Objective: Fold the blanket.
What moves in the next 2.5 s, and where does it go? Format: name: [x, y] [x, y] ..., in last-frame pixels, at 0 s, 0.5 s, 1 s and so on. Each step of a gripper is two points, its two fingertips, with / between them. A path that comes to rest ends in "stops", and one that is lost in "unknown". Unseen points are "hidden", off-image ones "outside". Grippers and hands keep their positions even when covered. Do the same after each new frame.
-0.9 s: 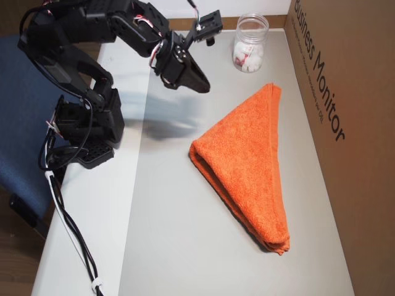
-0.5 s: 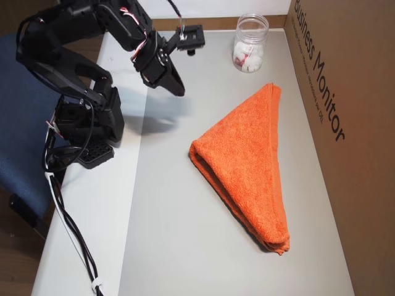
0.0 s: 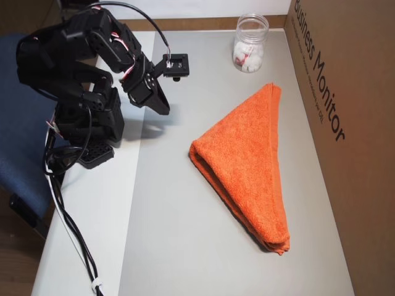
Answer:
black robot gripper: [167, 115]/[169, 113] [162, 126]/[164, 124] [162, 136]/[164, 134] [160, 139]/[162, 137] [157, 141]/[159, 139] [157, 141]/[159, 139]

